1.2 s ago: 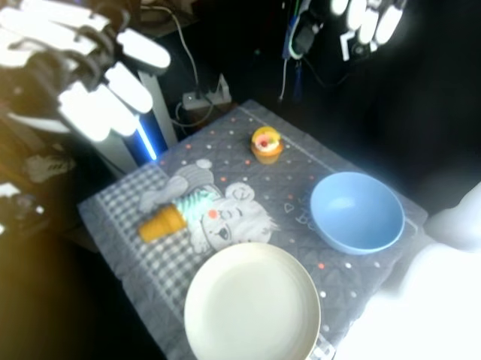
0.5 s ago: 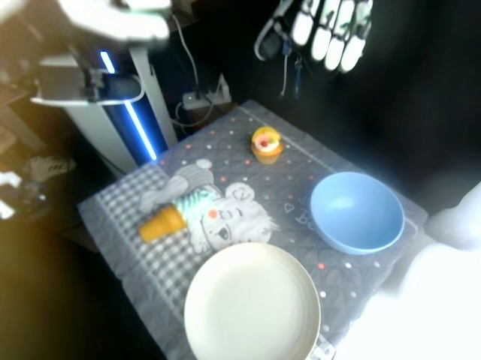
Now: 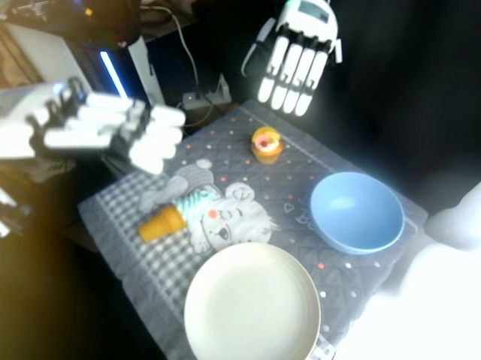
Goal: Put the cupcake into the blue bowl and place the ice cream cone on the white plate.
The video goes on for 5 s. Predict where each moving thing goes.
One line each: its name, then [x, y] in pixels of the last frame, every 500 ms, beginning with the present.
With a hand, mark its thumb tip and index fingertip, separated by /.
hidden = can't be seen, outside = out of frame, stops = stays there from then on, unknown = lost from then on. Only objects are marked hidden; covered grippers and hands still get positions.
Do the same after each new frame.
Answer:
cupcake with yellow topping: [267, 145] [267, 145] [267, 145] [267, 145] [267, 145] [267, 145] [267, 144] [269, 140] [274, 133] [299, 118] [342, 134]
mint ice cream cone: [177, 216] [177, 216] [177, 216] [177, 216] [177, 216] [177, 216] [176, 216] [176, 215] [177, 206] [187, 204] [217, 245]
left robot hand: [132, 171]/[183, 118] [135, 175]/[189, 152] [138, 178]/[195, 187] [139, 169]/[200, 203] [146, 174]/[207, 208] [153, 178]/[214, 212] [160, 196]/[210, 216] [173, 209]/[192, 219] [171, 202]/[188, 213] [174, 201]/[189, 219] [205, 235]/[222, 263]
right robot hand: [245, 75]/[262, 100] [241, 88]/[257, 122] [237, 101]/[252, 145] [240, 112]/[255, 159] [240, 116]/[255, 163] [240, 120]/[255, 167] [246, 128]/[256, 167] [255, 137]/[260, 155] [258, 131]/[264, 148] [279, 121]/[290, 137] [316, 139]/[337, 155]

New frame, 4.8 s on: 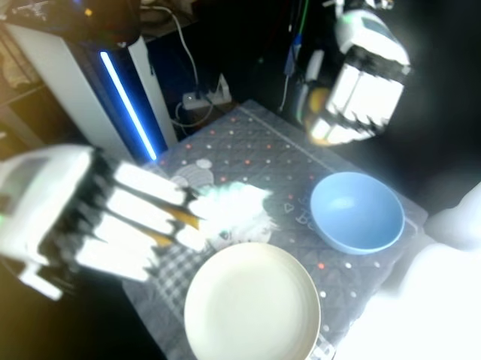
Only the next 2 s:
cupcake with yellow topping: [325, 116] [366, 161] [366, 169] [351, 210] [348, 218]
mint ice cream cone: [203, 219] [239, 284] [244, 279] [261, 312] [263, 333]
left robot hand: [186, 216]/[201, 240] [233, 264]/[252, 299] [236, 256]/[256, 292] [224, 221]/[299, 263] [192, 190]/[284, 193]
right robot hand: [301, 122]/[316, 137] [338, 165]/[368, 182] [337, 172]/[368, 190] [314, 167]/[393, 212] [309, 141]/[400, 171]

